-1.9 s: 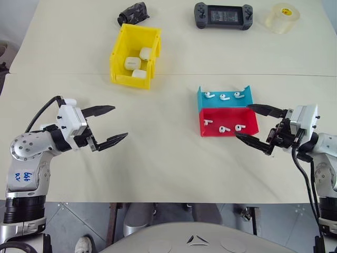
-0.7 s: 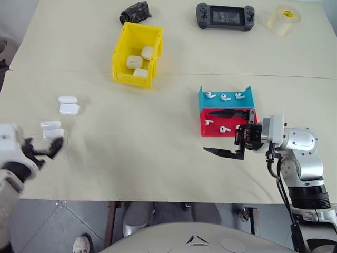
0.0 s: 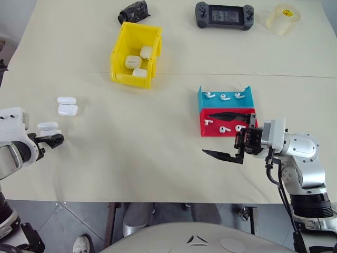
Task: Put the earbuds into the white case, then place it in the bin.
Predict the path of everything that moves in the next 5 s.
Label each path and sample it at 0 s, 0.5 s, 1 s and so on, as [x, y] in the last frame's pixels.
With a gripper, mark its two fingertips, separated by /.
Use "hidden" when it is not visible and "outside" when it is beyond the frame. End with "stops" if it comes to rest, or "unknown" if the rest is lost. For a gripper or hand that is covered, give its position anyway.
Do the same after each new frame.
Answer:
white earbud charging case: [50, 132] [48, 132] [48, 132] [100, 124] [151, 116] [182, 110] [199, 123] [195, 134] [189, 137] stops
left gripper: [37, 137]/[63, 139] [37, 137]/[65, 137] [39, 136]/[62, 137] [94, 123]/[110, 135] [149, 109]/[159, 132] [181, 101]/[190, 128] [197, 112]/[206, 141] [195, 120]/[201, 153] [190, 123]/[196, 156] stops
right gripper: [208, 115]/[202, 150] [207, 114]/[200, 149] [206, 114]/[199, 149] [229, 120]/[217, 152] [252, 125]/[236, 154] [272, 137]/[252, 164] [275, 143]/[254, 170] [273, 132]/[261, 161] [256, 116]/[252, 144] [244, 117]/[245, 140] [241, 119]/[245, 137]

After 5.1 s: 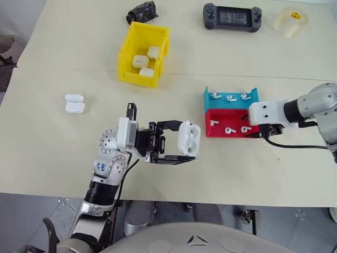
white earbud charging case: [189, 139] [187, 139] [186, 136] [184, 133] [182, 129] [183, 122] [183, 121] [184, 125] [183, 125] [177, 125] [181, 129]
white earbud: [246, 129] [244, 128] [232, 118] [220, 108] [208, 93] [195, 100] [193, 111] [192, 120] [189, 120] [182, 119] [186, 123]
left gripper: [190, 125]/[196, 158] [188, 125]/[195, 158] [186, 123]/[193, 155] [184, 120]/[190, 153] [182, 118]/[189, 150] [182, 113]/[190, 141] [183, 113]/[191, 141] [183, 117]/[190, 145] [182, 116]/[190, 147] [176, 117]/[186, 144] [180, 121]/[190, 147]
right gripper: [241, 119]/[245, 136] [239, 124]/[241, 131] [229, 113]/[228, 121] [219, 103]/[215, 112] [208, 85]/[203, 96] [196, 90]/[191, 101] [194, 102]/[188, 113] [195, 113]/[190, 123] [220, 106]/[203, 139] [277, 104]/[259, 130] [241, 75]/[228, 100]

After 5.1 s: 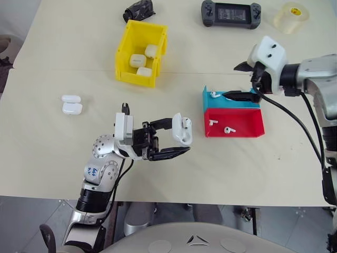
white earbud: hidden [244, 94] hidden hidden hidden [242, 93] [243, 94] [244, 94] [243, 95] [233, 91] [217, 95]
white earbud: [230, 98] [229, 96] [229, 96] [224, 94] [212, 100] stops
right gripper: [233, 69]/[222, 94] [232, 80]/[227, 103] [229, 86]/[227, 100] [227, 89]/[226, 97] [227, 90]/[227, 99] [236, 88]/[235, 103] [239, 88]/[238, 102] [240, 89]/[239, 100] [241, 90]/[241, 99] [233, 87]/[231, 95] [219, 91]/[215, 99]

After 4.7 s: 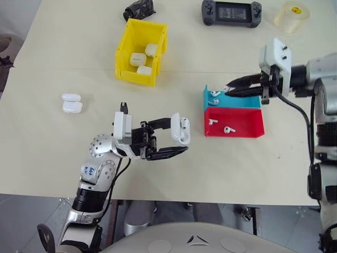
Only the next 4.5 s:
white earbud charging case: [181, 129] [183, 123] [186, 116] [186, 115] [180, 114] [179, 119] [179, 120] [142, 69] [132, 42] [143, 55]
white earbud: [185, 123] [187, 116] [190, 109] [189, 109] [184, 108] hidden hidden hidden hidden hidden
white earbud: [225, 89] [211, 99] [196, 109] [190, 120] [185, 119] hidden hidden hidden hidden hidden
left gripper: [179, 121]/[189, 148] [182, 115]/[192, 141] [185, 110]/[195, 135] [184, 109]/[193, 134] [179, 108]/[187, 131] [176, 111]/[183, 133] [177, 111]/[182, 132] [135, 66]/[151, 78] [123, 42]/[143, 48] [132, 66]/[148, 82]
right gripper: [227, 85]/[224, 93] [213, 95]/[208, 104] [199, 106]/[192, 114] [192, 114]/[188, 128] [205, 112]/[198, 132] [185, 111]/[182, 121] [184, 117]/[183, 120] [233, 103]/[220, 118] [253, 95]/[232, 118] [242, 96]/[222, 122]

